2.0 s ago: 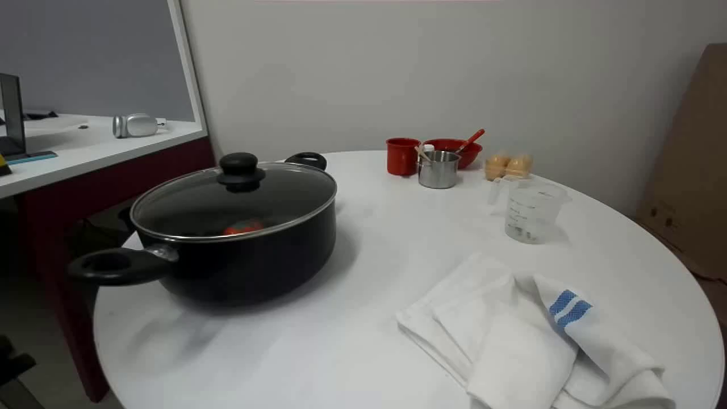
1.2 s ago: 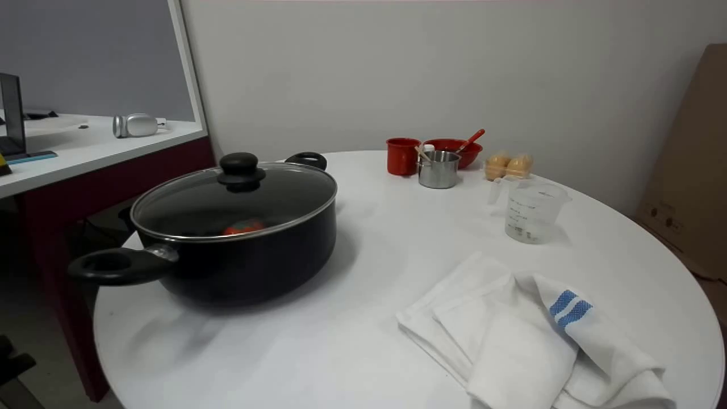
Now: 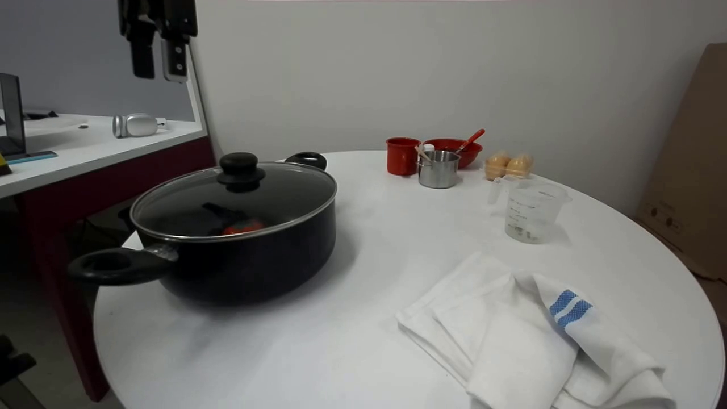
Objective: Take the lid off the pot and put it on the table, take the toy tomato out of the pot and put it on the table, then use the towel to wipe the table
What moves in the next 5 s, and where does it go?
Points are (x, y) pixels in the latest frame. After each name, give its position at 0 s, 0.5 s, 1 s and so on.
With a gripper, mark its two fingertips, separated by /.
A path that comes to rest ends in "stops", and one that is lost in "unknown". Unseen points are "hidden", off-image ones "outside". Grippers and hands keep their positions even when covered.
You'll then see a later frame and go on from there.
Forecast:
glass pot lid with black knob: (233, 198) (233, 198) (233, 198) (233, 198) (233, 198) (229, 193) (216, 181) (201, 156) (182, 106) (194, 65) (202, 75)
gripper: (177, 80)/(147, 78) (202, 106)/(173, 101) (227, 130)/(198, 124) (250, 144)/(220, 144) (245, 149)/(218, 149) (251, 171)/(228, 168) (246, 167)/(231, 165) (209, 134)/(196, 131) (199, 83)/(184, 82) (211, 45)/(195, 45) (216, 59)/(200, 57)

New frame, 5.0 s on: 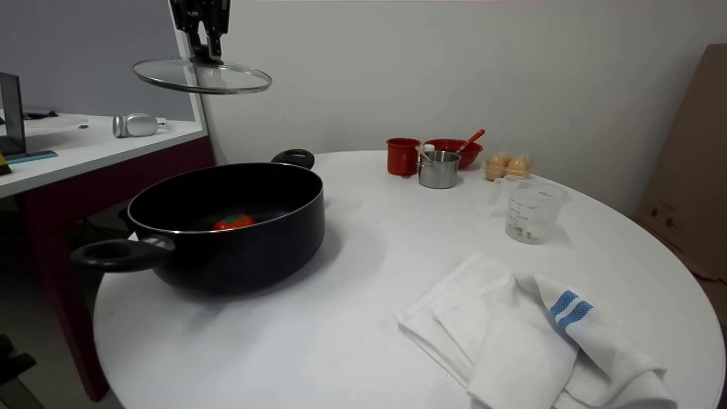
glass pot lid with black knob: (202, 75) (221, 111) (237, 143) (243, 159) hidden hidden hidden (271, 182) stops
gripper: (216, 59)/(200, 57) (236, 100)/(221, 97) (249, 130)/(236, 128) (259, 150)/(245, 148) (259, 164)/(245, 165) (263, 166)/(249, 167) (272, 168)/(258, 169) (289, 170)/(264, 170) (262, 123)/(234, 119) (211, 73)/(177, 67) (178, 64)/(142, 61)

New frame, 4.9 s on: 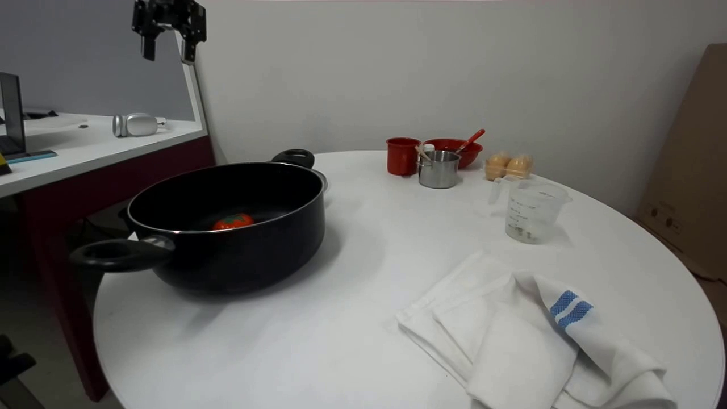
gripper: (187, 64)/(152, 61) (159, 66)/(128, 64) (148, 62)/(117, 60) (147, 64)/(120, 69) (178, 97)/(155, 101) (194, 120)/(175, 122) (236, 150)/(216, 149) (249, 178)/(228, 172) (249, 216)/(232, 203) (246, 231)/(232, 219) (245, 228)/(233, 218)

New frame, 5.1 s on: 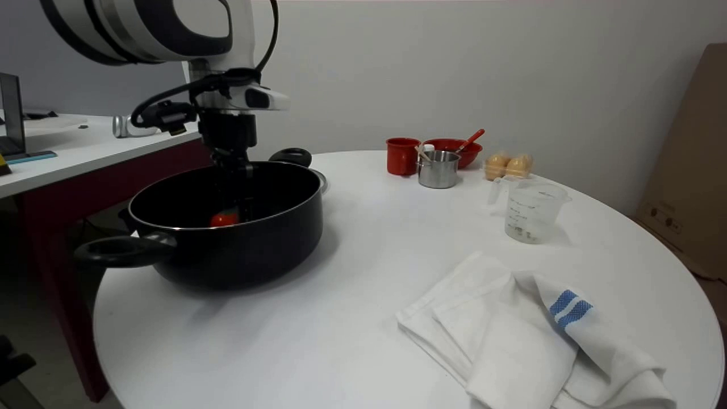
red toy tomato: (231, 224) (233, 180) (281, 152) (332, 126) (374, 134) (409, 109) (394, 93) (353, 102) (347, 143) (344, 167) (343, 177)
gripper: (245, 226)/(232, 216) (247, 185)/(233, 177) (293, 123)/(278, 118) (351, 111)/(335, 106) (389, 137)/(372, 130) (430, 113)/(412, 109) (415, 91)/(398, 90) (361, 97)/(346, 97) (360, 140)/(346, 139) (355, 176)/(341, 174) (355, 175)/(339, 173)

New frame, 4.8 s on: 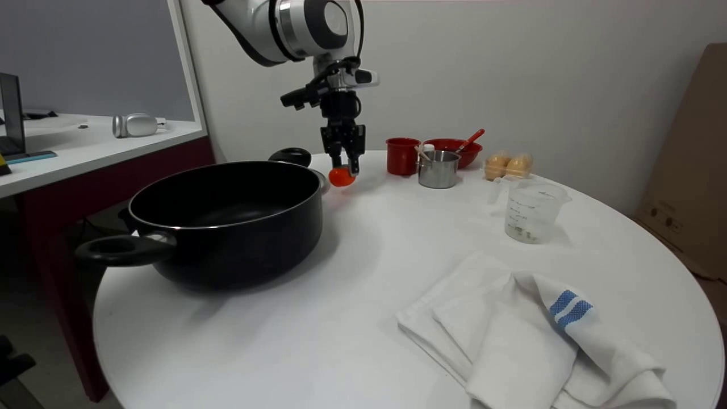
gripper: (354, 176)/(339, 174) (357, 175)/(339, 173) (351, 169)/(328, 166) (328, 138)/(303, 135) (284, 127)/(256, 126) (203, 142)/(169, 142) (182, 137)/(149, 137) (193, 117)/(163, 115) (201, 103)/(187, 98) (280, 64)/(269, 62) (372, 125)/(355, 106)

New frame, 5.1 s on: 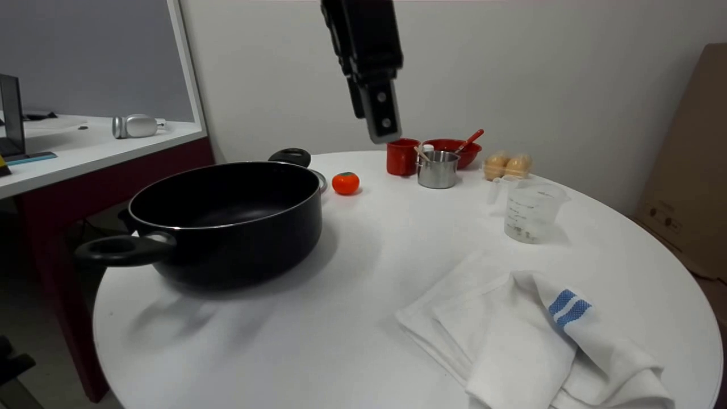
gripper: (387, 139)/(368, 117) (435, 168)/(406, 155) (500, 213)/(458, 198) (556, 283)/(498, 254) (540, 235)/(491, 231) (545, 230)/(500, 221) (532, 289)/(493, 245) (493, 298)/(465, 238) (506, 331)/(479, 261) (536, 289)/(503, 237) (583, 312)/(538, 264)

